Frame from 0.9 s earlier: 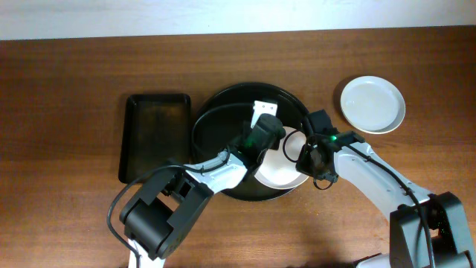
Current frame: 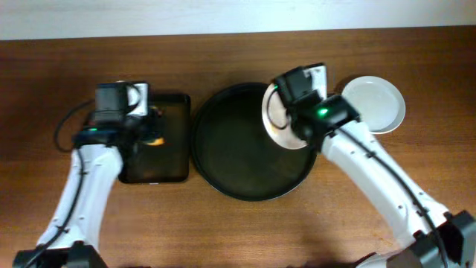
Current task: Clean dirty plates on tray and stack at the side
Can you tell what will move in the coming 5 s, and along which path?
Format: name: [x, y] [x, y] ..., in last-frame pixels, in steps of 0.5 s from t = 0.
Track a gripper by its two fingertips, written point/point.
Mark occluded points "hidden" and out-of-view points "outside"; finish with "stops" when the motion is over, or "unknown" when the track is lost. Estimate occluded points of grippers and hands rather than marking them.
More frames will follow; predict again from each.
pale pink plate: [289, 116] [306, 85] [380, 84] [373, 103] stops
green and yellow sponge: [154, 130] [158, 147] stops
robot's left gripper: [154, 120]/[154, 120] [160, 143]/[160, 143] [156, 142]/[156, 142] [138, 134]/[169, 129] [138, 134]/[169, 128] [138, 134]/[169, 128] [138, 134]/[169, 128] [138, 134]/[169, 128] [137, 135]/[168, 130] [118, 161]/[159, 162] [125, 169]/[166, 171]
robot's right gripper: [322, 105]/[322, 104] [315, 90]/[315, 90] [416, 106]/[416, 106] [337, 83]/[368, 89] [275, 99]/[305, 93] [363, 113]/[424, 93] [349, 157]/[399, 148] [319, 170]/[357, 160] stops

